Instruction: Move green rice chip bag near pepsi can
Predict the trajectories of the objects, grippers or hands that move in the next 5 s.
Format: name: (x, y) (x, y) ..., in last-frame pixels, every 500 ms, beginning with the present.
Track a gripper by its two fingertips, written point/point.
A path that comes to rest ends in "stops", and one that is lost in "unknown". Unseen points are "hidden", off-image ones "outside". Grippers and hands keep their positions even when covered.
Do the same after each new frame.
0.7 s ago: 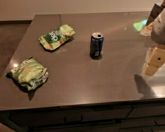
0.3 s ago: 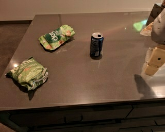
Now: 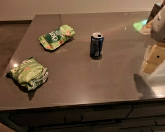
robot gripper: (144, 75)/(141, 32) (132, 63)/(129, 24) (117, 53)/(115, 18) (103, 46)/(101, 13) (90, 43)/(91, 12) (77, 40)/(82, 11) (71, 39)/(74, 14) (67, 39)/(68, 16) (67, 40)/(66, 17) (67, 40)/(66, 18) (67, 40)/(65, 19)

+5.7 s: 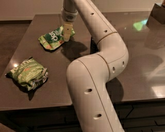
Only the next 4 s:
green rice chip bag: (56, 37) (57, 37) (57, 37) (59, 35) (61, 33) (64, 36) (67, 41) (68, 43) (69, 44)
robot gripper: (66, 41)/(64, 21) (63, 41)/(62, 25) (61, 41)/(60, 29) (61, 36)/(61, 28) (63, 33)/(62, 27) (65, 35)/(65, 29) (67, 40)/(67, 34) (70, 44)/(70, 37) (72, 46)/(72, 39)

